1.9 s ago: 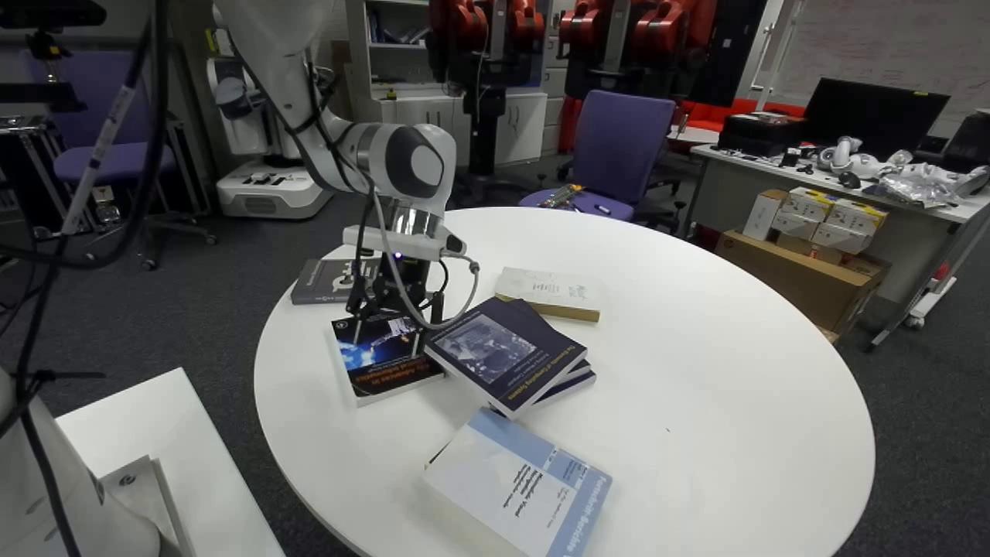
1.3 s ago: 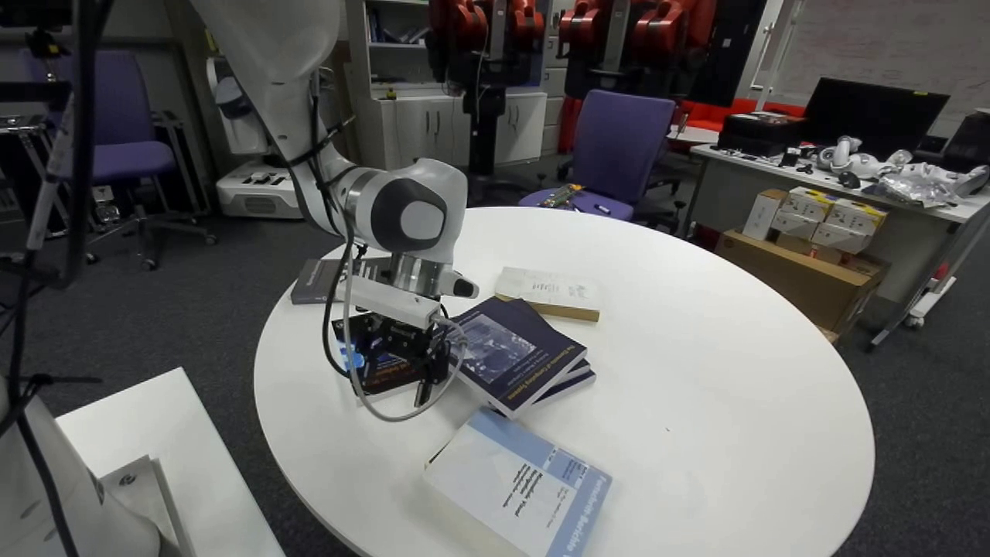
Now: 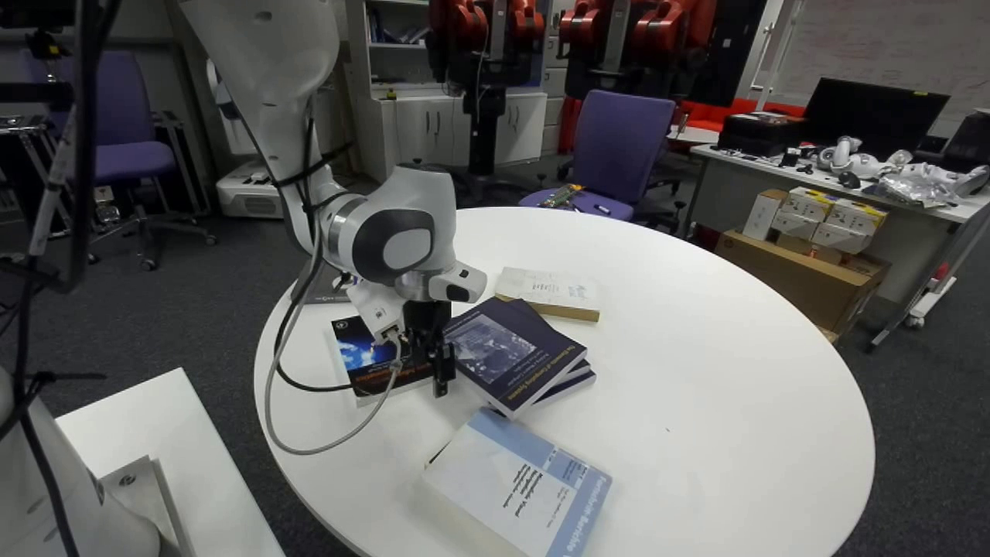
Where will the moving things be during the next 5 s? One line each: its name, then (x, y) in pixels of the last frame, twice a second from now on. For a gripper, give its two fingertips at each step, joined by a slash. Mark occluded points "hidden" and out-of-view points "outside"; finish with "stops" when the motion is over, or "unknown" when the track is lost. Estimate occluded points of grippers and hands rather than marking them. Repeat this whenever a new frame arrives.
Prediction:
gripper: (441, 393)/(419, 364) (445, 390)/(430, 358) (441, 392)/(431, 360) (435, 385)/(426, 354) (442, 379)/(432, 348) (445, 373)/(435, 343) (444, 368)/(434, 339) (424, 341)/(407, 314) (446, 305)/(427, 280) (456, 293)/(437, 270) (456, 314)/(437, 291)

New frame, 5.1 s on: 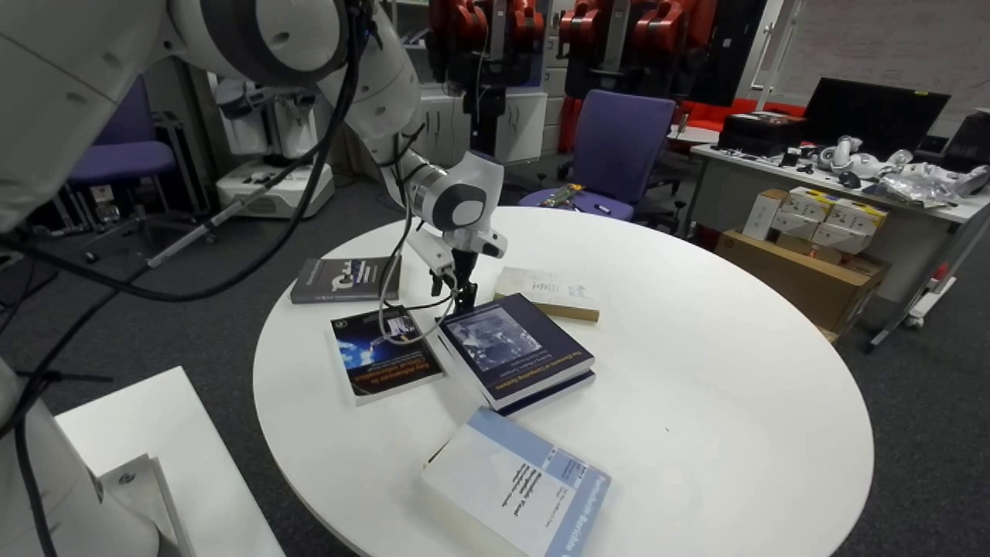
gripper: (457, 320)/(437, 297) (468, 323)/(449, 300) (473, 327)/(454, 303) (474, 294)/(451, 272) (515, 297)/(489, 276) (557, 364)/(526, 339) (569, 408)/(539, 380) (583, 447)/(556, 421) (589, 476)/(572, 446) (608, 461)/(594, 430) (591, 454)/(582, 420)

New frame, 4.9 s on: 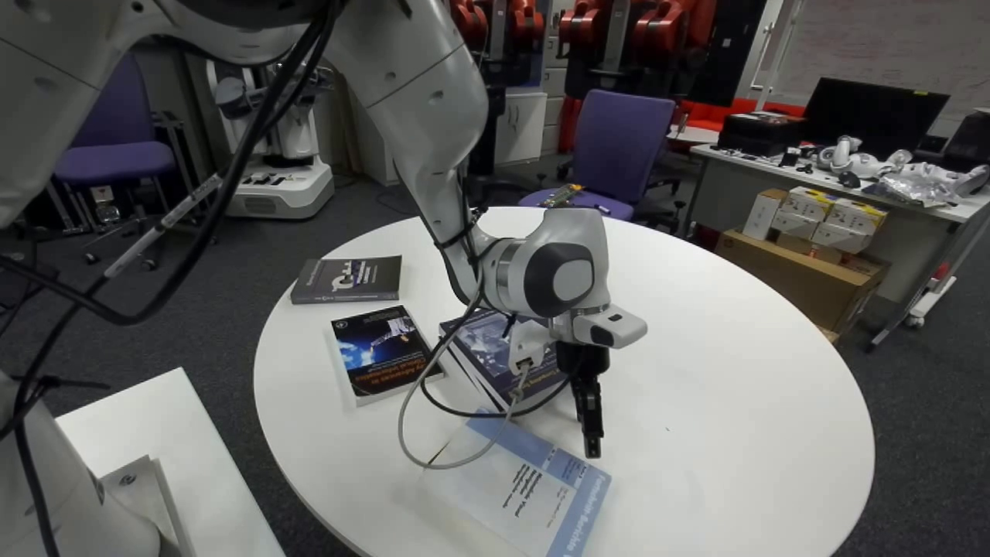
gripper: (594, 456)/(585, 422) (580, 444)/(574, 408) (570, 421)/(563, 390) (538, 326)/(522, 307) (473, 296)/(453, 274) (452, 308)/(427, 283) (460, 309)/(433, 285) (467, 302)/(441, 278) (471, 307)/(445, 283) (482, 307)/(458, 282) (460, 310)/(435, 284)

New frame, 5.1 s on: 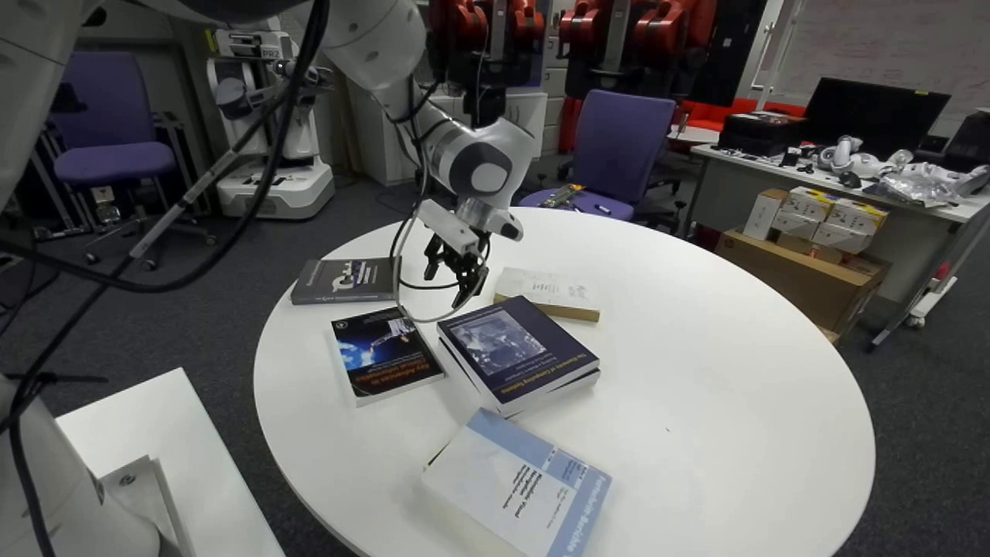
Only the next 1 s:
gripper: (457, 308)/(431, 282) (469, 281)/(428, 268) (474, 261)/(427, 258)

